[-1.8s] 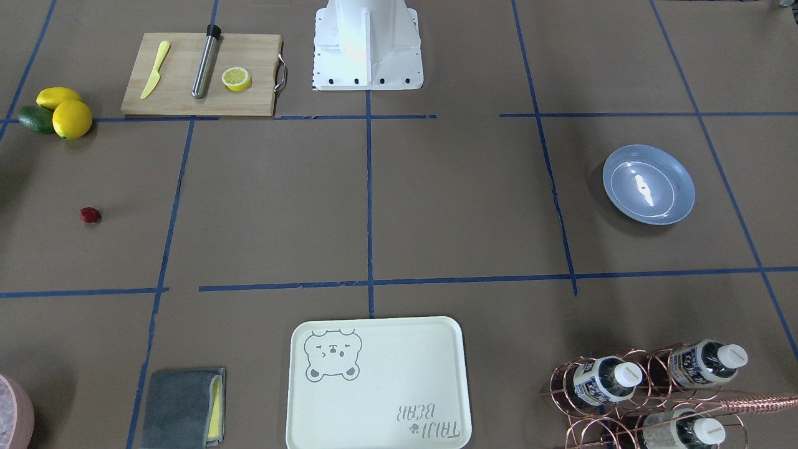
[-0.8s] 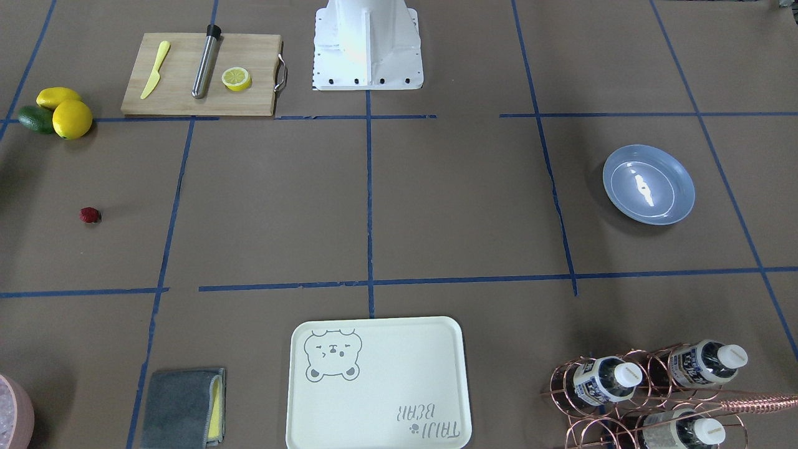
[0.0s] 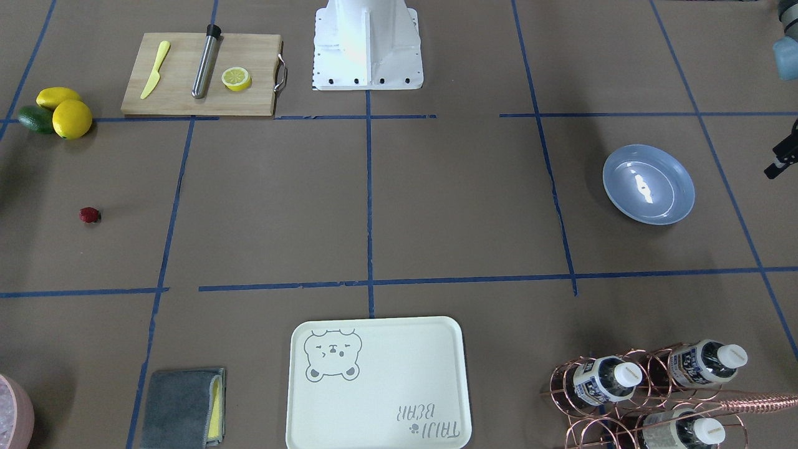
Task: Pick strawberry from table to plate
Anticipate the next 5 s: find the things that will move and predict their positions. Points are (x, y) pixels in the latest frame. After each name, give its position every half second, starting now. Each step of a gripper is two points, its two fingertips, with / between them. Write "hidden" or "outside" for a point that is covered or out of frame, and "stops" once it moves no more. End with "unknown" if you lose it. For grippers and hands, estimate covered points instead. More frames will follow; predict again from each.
blue plate: (648, 185) (648, 185) (648, 185) (648, 185) (646, 182) (640, 176) (635, 186) (580, 193) (489, 195) (403, 197) (383, 191)
robot's left gripper: (782, 176)/(745, 171) (737, 177)/(704, 175) (711, 182)/(681, 182) (700, 183)/(674, 183) (689, 184)/(680, 184) (680, 179)/(677, 178) (684, 171)/(683, 171) (630, 199)/(629, 199) (510, 196)/(509, 197) (435, 176)/(434, 177) (417, 174)/(416, 174)
robot's right gripper: outside outside outside outside outside outside outside outside (47, 244)/(2, 248) (63, 227)/(17, 230) (70, 221)/(25, 225)

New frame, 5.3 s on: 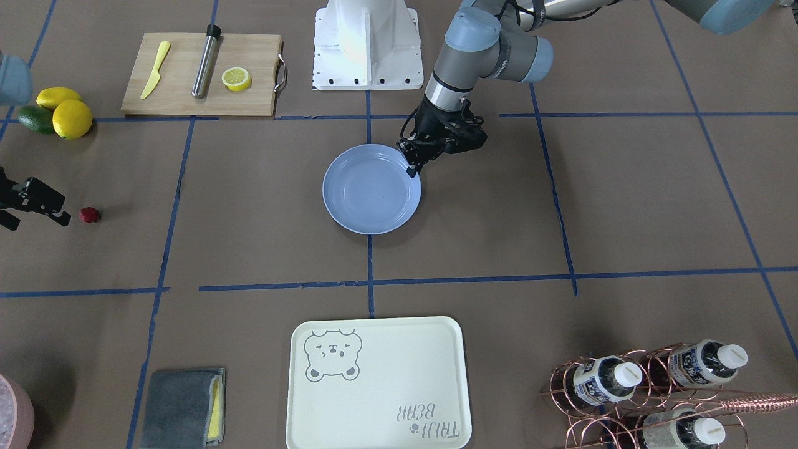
red strawberry: (90, 215) (90, 215) (90, 215) (90, 215) (90, 215) (90, 215) (99, 213) (169, 202) (238, 191) hidden hidden
robot's left gripper: (414, 170)/(410, 171) (430, 156)/(396, 159) (440, 160)/(404, 163) (442, 161)/(406, 164) (443, 162)/(407, 165) (443, 162)/(407, 166) (444, 163)/(407, 166) (464, 176)/(425, 176) (537, 202)/(494, 199) (644, 217)/(595, 209) (710, 221)/(656, 212)
robot's right gripper: (72, 221)/(27, 224) (89, 221)/(43, 225) (111, 212)/(67, 216) (115, 211)/(72, 215) (112, 213)/(75, 216) (107, 216)/(84, 218) (99, 220)/(84, 221) (126, 215)/(109, 217) (232, 199)/(214, 200) (331, 186)/(315, 187) (365, 196)/(350, 197)

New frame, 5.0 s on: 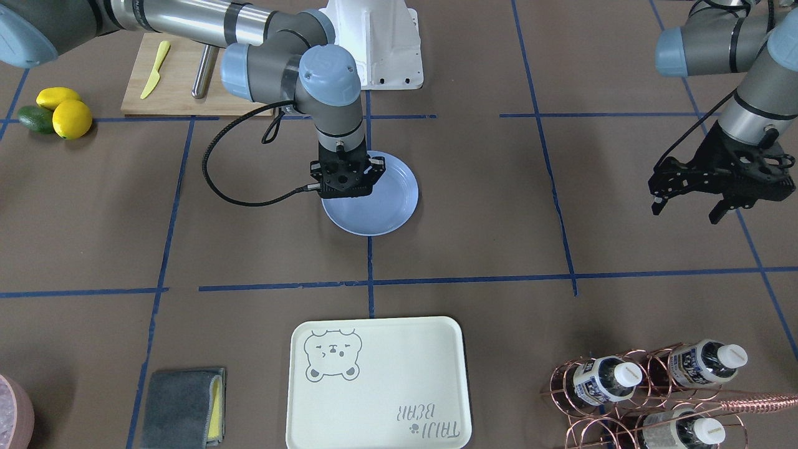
robot's left gripper: (711, 221)/(657, 212) (714, 222)/(661, 213) (715, 222)/(661, 213) (714, 223)/(661, 214) (714, 223)/(661, 214) (724, 217)/(671, 208) outside/(769, 192) outside outside stops
robot's right gripper: (366, 196)/(351, 197) (372, 194)/(358, 195) (375, 193)/(361, 194) (380, 195)/(355, 197) (385, 189)/(342, 192) (305, 174)/(254, 176) (151, 176)/(90, 186) outside outside outside outside

